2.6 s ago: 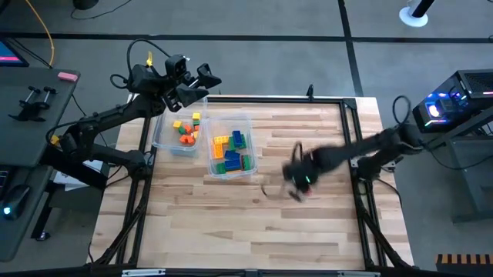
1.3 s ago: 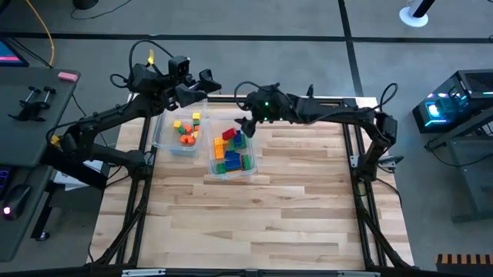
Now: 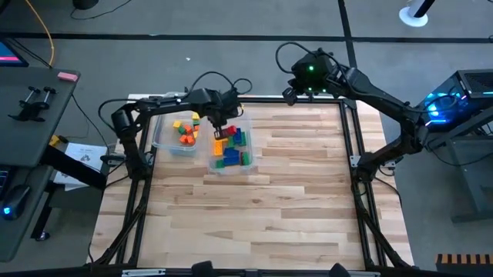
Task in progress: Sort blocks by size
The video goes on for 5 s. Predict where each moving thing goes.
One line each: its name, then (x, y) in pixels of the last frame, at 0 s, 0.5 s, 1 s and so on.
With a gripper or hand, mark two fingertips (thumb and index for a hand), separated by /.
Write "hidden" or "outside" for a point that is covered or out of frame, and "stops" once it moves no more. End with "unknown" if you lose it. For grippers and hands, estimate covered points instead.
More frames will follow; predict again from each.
red block: (229, 132) (231, 115) (232, 113) (232, 113) (232, 113) (235, 113) (252, 113) (266, 115) stops
clear bin of large blocks: (231, 142) (230, 127) (229, 125) (229, 124) (229, 124) (232, 124) (251, 124) (264, 125) stops
clear bin of small blocks: (180, 125) (180, 125) (180, 125) (180, 125) (180, 125) (184, 124) (204, 122) (218, 121) stops
robot's left gripper: (221, 122)/(221, 122) (223, 100)/(223, 100) (227, 110)/(227, 110) (215, 127)/(215, 127) (204, 112)/(204, 112) (201, 123)/(201, 123) (224, 121)/(224, 121) (232, 106)/(232, 106) (211, 115)/(211, 115) (197, 135)/(197, 135) (198, 141)/(198, 141)
robot's right gripper: (288, 82)/(288, 82) (288, 84)/(288, 84) (288, 84)/(288, 84) (288, 85)/(288, 85) (287, 85)/(287, 85) (288, 88)/(288, 88) (290, 91)/(290, 91) (290, 91)/(290, 91) (289, 89)/(289, 89) (286, 95)/(286, 95) (297, 141)/(297, 141)

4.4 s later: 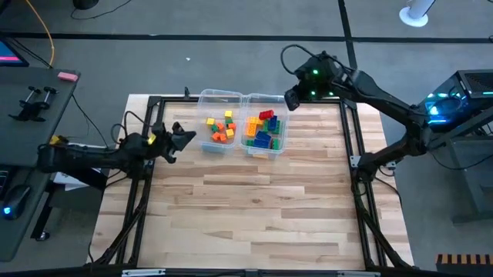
human hand: outside outside outside outside outside outside outside outside outside (0, 208)/(9, 198) (0, 196)/(12, 182)
robot's left gripper: (196, 133)/(196, 133) (198, 141)/(198, 141) (198, 141)/(198, 141) (196, 141)/(196, 141) (183, 138)/(183, 138) (194, 148)/(194, 148) (194, 150)/(194, 150) stops
robot's right gripper: (286, 93)/(286, 93) (298, 133)/(298, 133) (290, 146)/(290, 146) (298, 161)/(298, 161) (297, 166)/(297, 166) (304, 169)/(304, 169) (311, 160)/(311, 159) stops

